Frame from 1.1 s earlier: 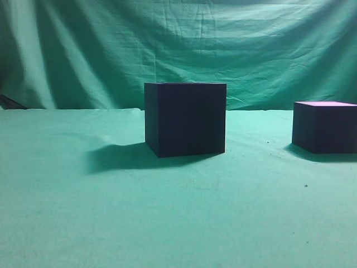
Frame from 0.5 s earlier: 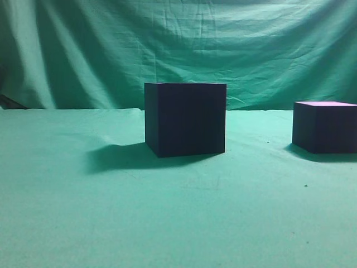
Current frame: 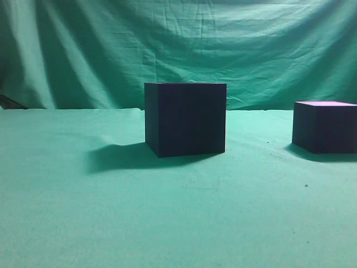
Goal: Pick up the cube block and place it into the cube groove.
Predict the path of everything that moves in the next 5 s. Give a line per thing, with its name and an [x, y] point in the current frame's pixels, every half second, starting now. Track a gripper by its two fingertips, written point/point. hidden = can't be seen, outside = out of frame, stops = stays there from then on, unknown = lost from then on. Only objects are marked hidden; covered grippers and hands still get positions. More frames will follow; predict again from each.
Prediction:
small purple cube: [326, 127] [326, 127] [326, 127] [326, 127] [326, 127] [323, 119] [288, 78] [198, 29] [183, 54] [190, 66] hidden
large dark grooved box: [185, 119] [185, 119] [185, 119] [185, 119] [185, 119] [185, 119] [185, 119] [185, 119] [185, 119] [190, 119] [192, 119]
black robot gripper: outside outside outside outside [301, 95]/[355, 91] [294, 117]/[347, 114] [264, 77]/[311, 76] [173, 24]/[222, 25] [158, 50]/[207, 50] [165, 65]/[213, 63] outside

